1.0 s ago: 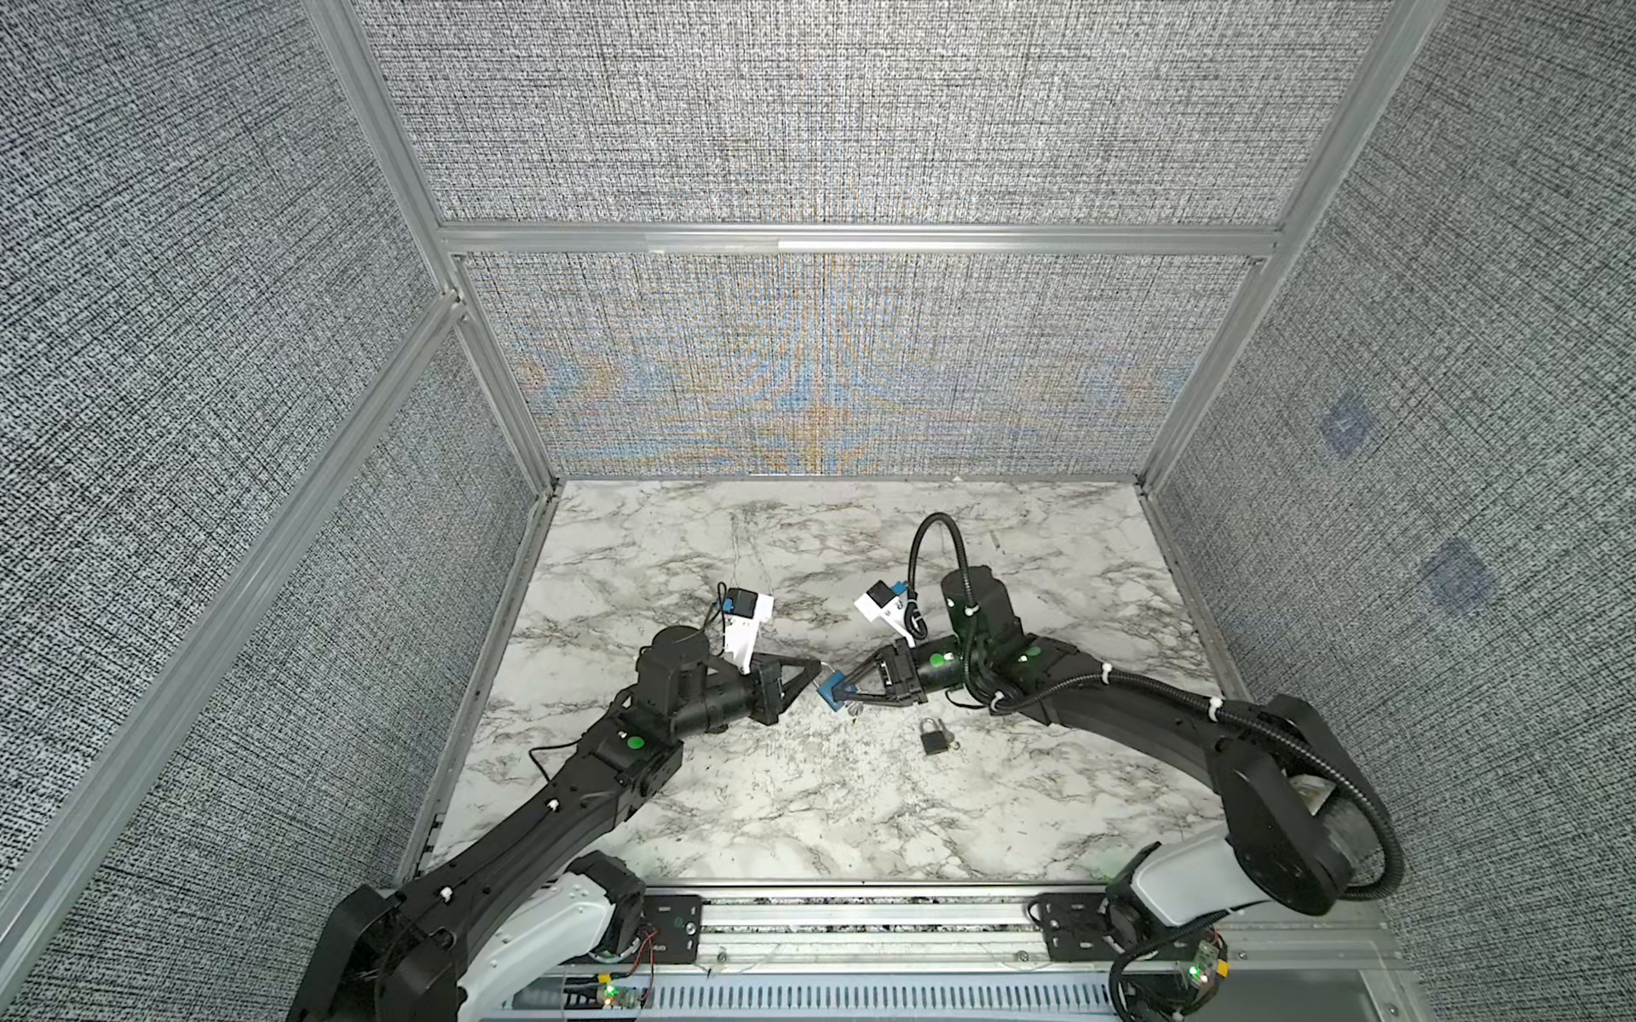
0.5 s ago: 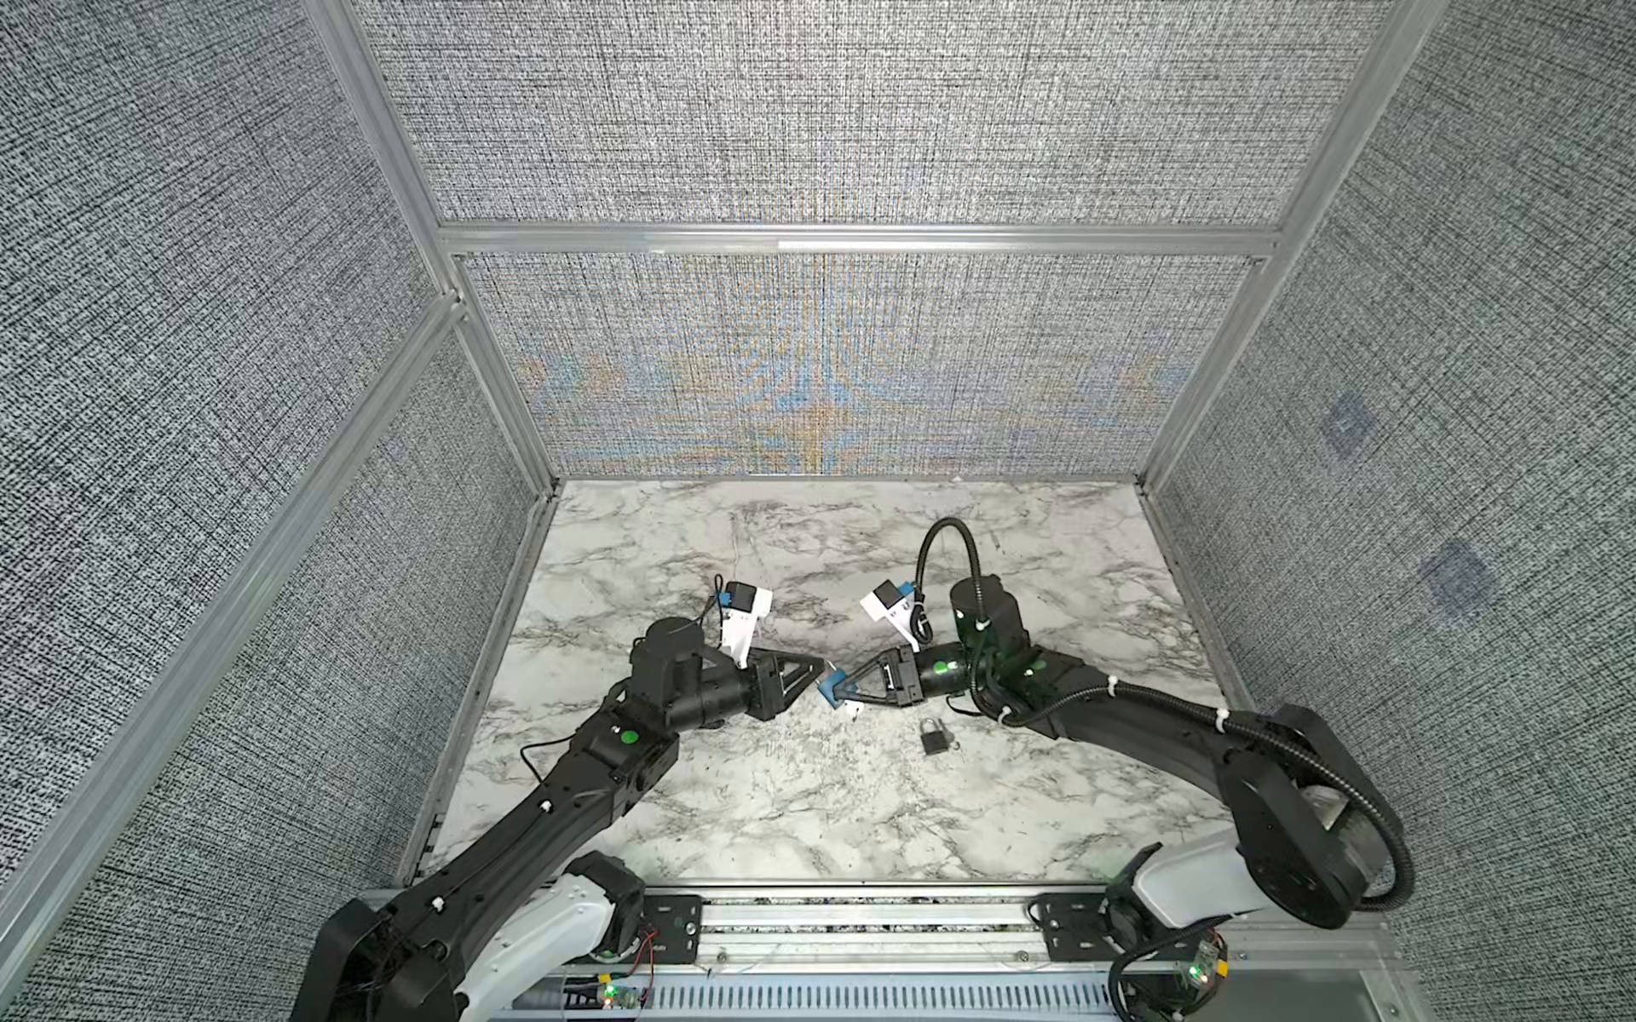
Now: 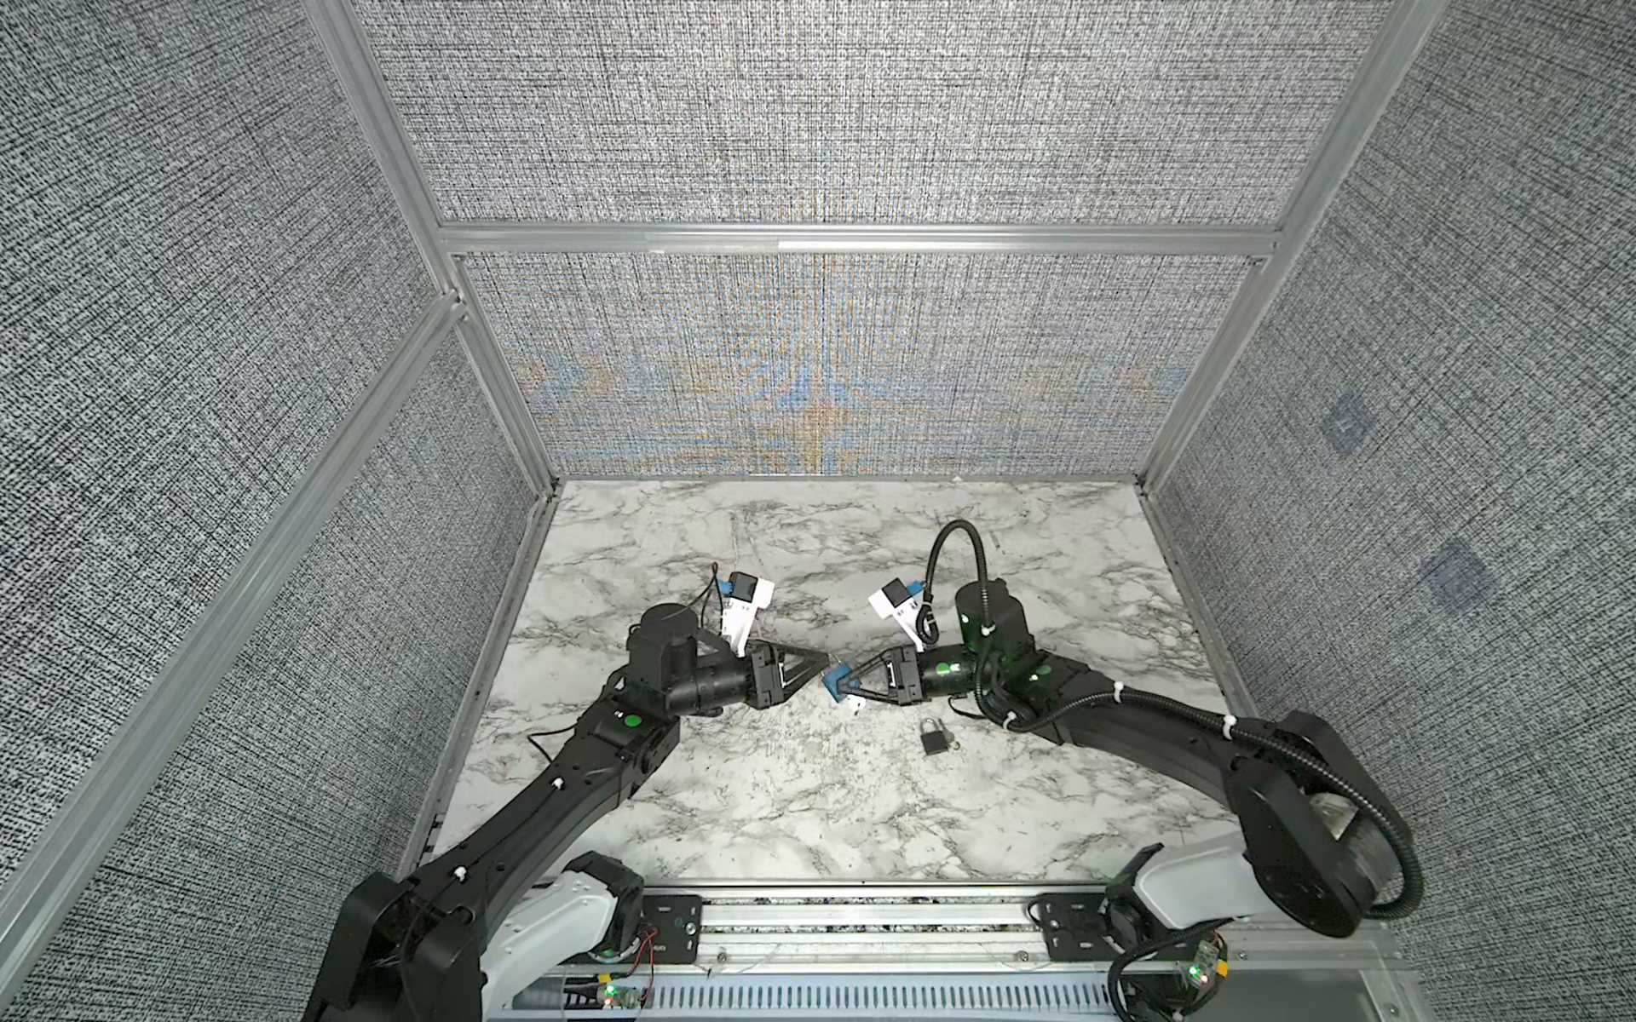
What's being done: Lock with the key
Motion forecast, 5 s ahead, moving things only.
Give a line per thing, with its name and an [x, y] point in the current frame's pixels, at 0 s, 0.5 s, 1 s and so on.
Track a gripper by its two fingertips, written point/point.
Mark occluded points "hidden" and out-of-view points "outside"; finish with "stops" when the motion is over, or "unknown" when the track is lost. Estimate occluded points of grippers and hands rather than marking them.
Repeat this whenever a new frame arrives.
blue padlock: [836, 677] [831, 677] [831, 677] [831, 668] [829, 657] [826, 653] [817, 656] [803, 665] [815, 708] [830, 720] [833, 721]
small silver key: [854, 700] [847, 700] [846, 700] [846, 690] [845, 678] [841, 673] [848, 666] [868, 652] [887, 666] [887, 680] [886, 685]
left gripper: [828, 654]/[828, 662] [830, 656]/[830, 664] [829, 657]/[829, 664] [824, 646]/[824, 654] [821, 633]/[821, 641] [818, 629]/[818, 636] [809, 634]/[809, 641] [795, 644]/[795, 652] [812, 686]/[810, 693] [828, 697]/[825, 704] [833, 700]/[830, 708]
right gripper: [841, 680]/[841, 690] [836, 680]/[836, 688] [834, 680]/[834, 687] [842, 675]/[842, 683] [844, 671]/[844, 678] [839, 669]/[839, 677] [847, 666]/[847, 673] [870, 658]/[870, 666] [885, 668]/[885, 675] [885, 680]/[885, 687] [886, 685]/[886, 693]

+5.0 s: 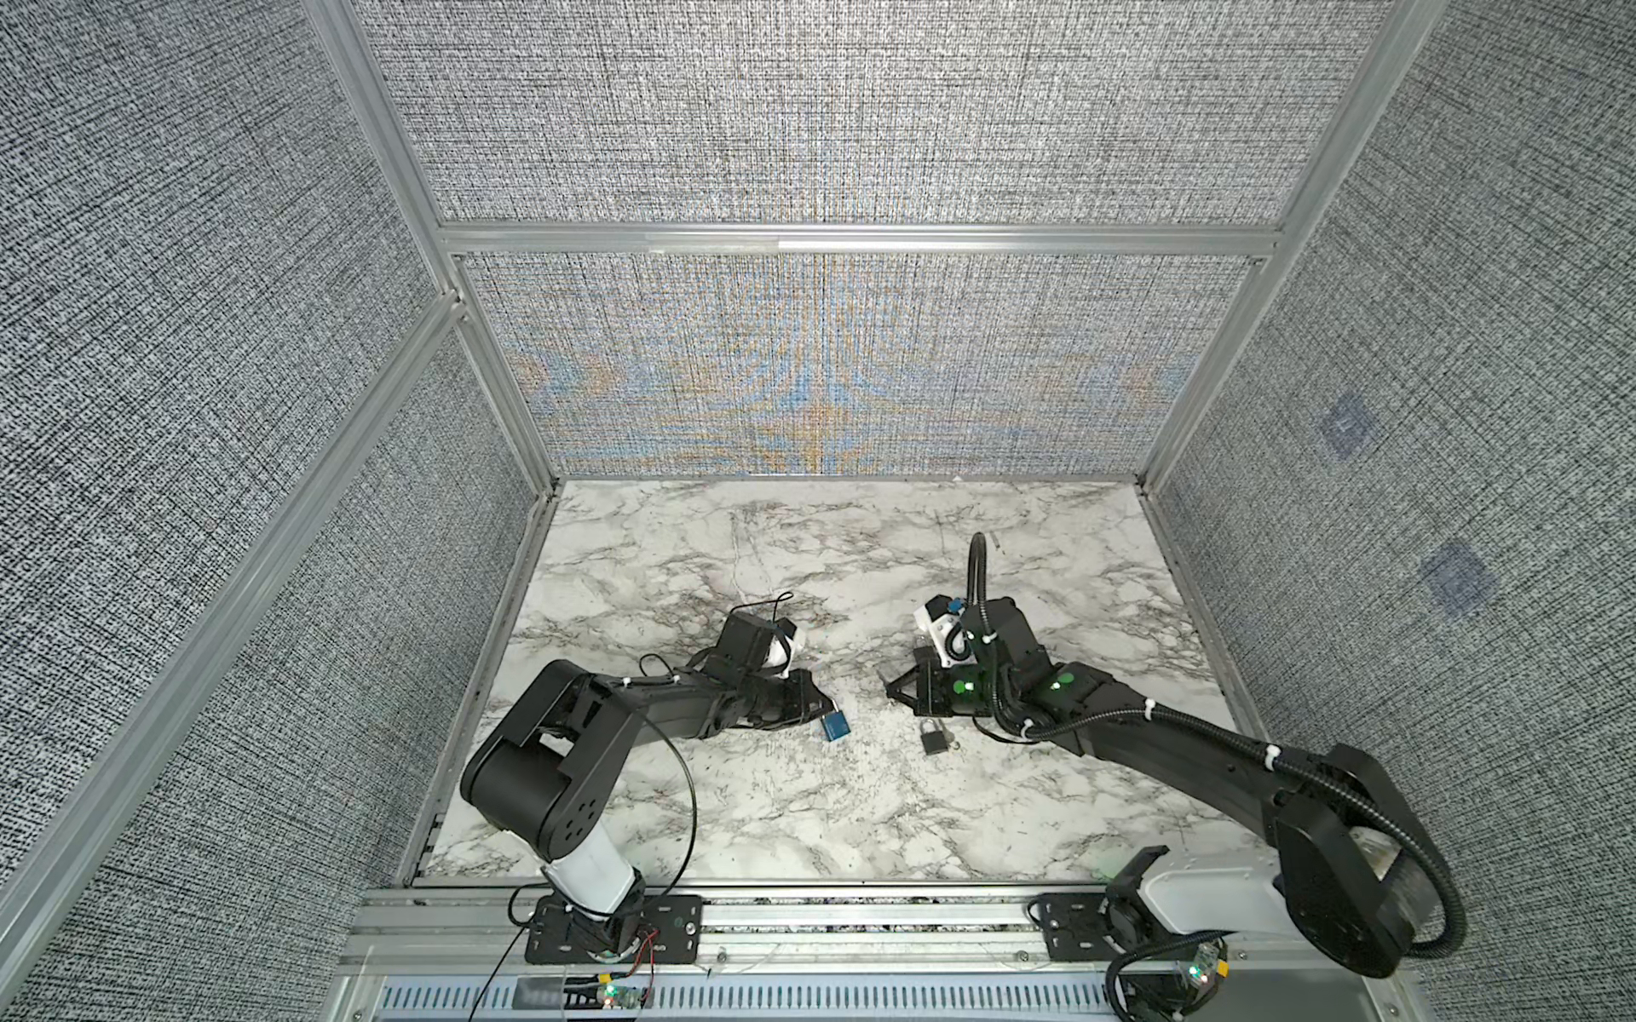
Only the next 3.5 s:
small silver key: [887, 685] [872, 687] [854, 707] stops
left gripper: [833, 700]/[831, 708] [821, 695]/[818, 705] [790, 673]/[786, 689] [769, 661]/[766, 681] [751, 631]/[726, 642] [695, 624]/[620, 638] [661, 629]/[573, 642] [658, 623]/[577, 634]
right gripper: [887, 685]/[887, 692] [874, 692]/[874, 700] [854, 702]/[854, 710] [845, 683]/[845, 694] [894, 626]/[902, 657] [999, 601]/[999, 638] [1058, 622]/[1050, 657] [1058, 626]/[1051, 663]

